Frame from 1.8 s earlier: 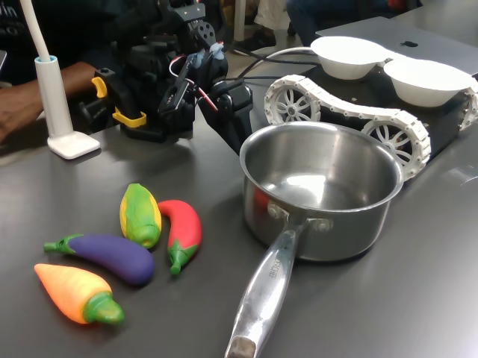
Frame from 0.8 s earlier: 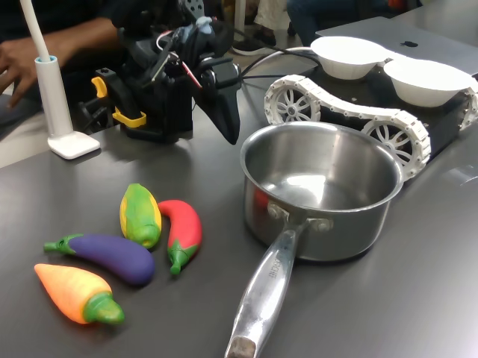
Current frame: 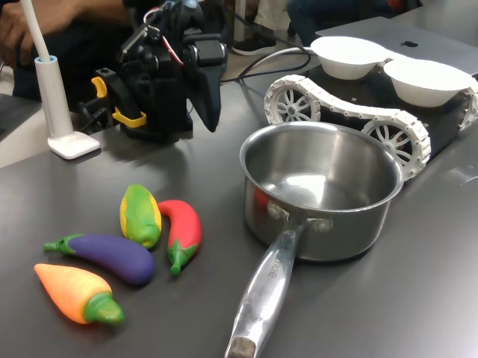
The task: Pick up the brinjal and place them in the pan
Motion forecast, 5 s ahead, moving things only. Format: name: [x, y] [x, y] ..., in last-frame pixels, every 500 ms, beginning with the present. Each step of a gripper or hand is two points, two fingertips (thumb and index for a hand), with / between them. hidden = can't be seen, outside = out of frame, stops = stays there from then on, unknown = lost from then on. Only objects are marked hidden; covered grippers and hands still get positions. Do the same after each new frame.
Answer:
black robot gripper: [211, 131]/[214, 130] [179, 119]/[184, 117] [147, 127]/[161, 120] [121, 141]/[153, 128] [87, 159]/[148, 140] [49, 177]/[124, 151] [53, 201]/[130, 172] [64, 218]/[139, 186] [62, 230]/[135, 198] [62, 245]/[133, 213] [60, 261]/[132, 229]
person's hand: [24, 63]/[10, 67] [21, 70]/[9, 72] [14, 69]/[3, 68] [10, 68]/[0, 66] outside outside outside outside outside outside outside

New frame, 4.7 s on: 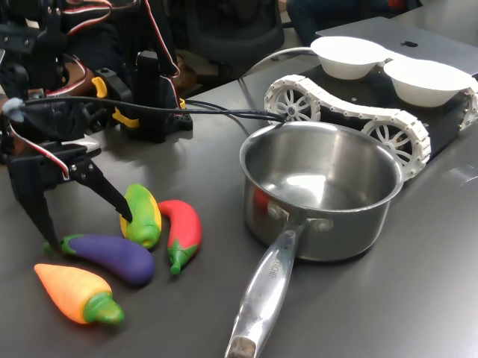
purple toy brinjal: [107, 256] [107, 258] [108, 260] [100, 278] [97, 280] [95, 282] [105, 262] [142, 191] [179, 121] [216, 51] [253, 46]
orange toy carrot: [79, 294] [78, 295] [77, 296] [65, 304] [56, 305] [43, 303] [48, 303] stops
black robot gripper: [61, 254]/[131, 221] [60, 266]/[133, 235] [60, 277]/[136, 248] [80, 285]/[121, 266] [88, 287]/[112, 268] [87, 279]/[111, 269] [111, 256]/[130, 259] [148, 186]/[166, 188] [185, 116]/[202, 117] [222, 46]/[238, 46] [258, 42]/[275, 39]

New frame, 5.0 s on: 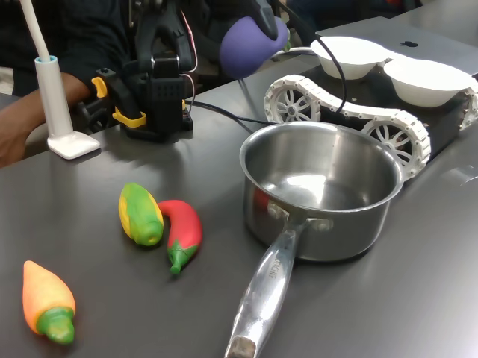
purple toy brinjal: [253, 46] [277, 72] [301, 98] [315, 121] [316, 139] [317, 168] [319, 197] [321, 208] stops
black robot gripper: [258, 42]/[275, 39] [278, 69]/[297, 65] [298, 97]/[318, 90] [311, 120]/[331, 113] [312, 134]/[333, 122] [318, 135]/[341, 103] [323, 135]/[350, 84] [324, 136]/[353, 71] [323, 133]/[352, 92] [321, 125]/[323, 121] [320, 112]/[322, 107]

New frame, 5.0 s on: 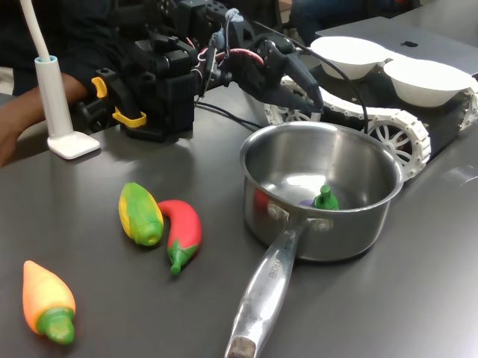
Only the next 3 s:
black robot gripper: [320, 112]/[322, 107] [310, 89]/[312, 84] [290, 104]/[294, 100] [274, 121]/[279, 118] [265, 131]/[270, 129] [256, 142]/[261, 140] [249, 151]/[254, 148]

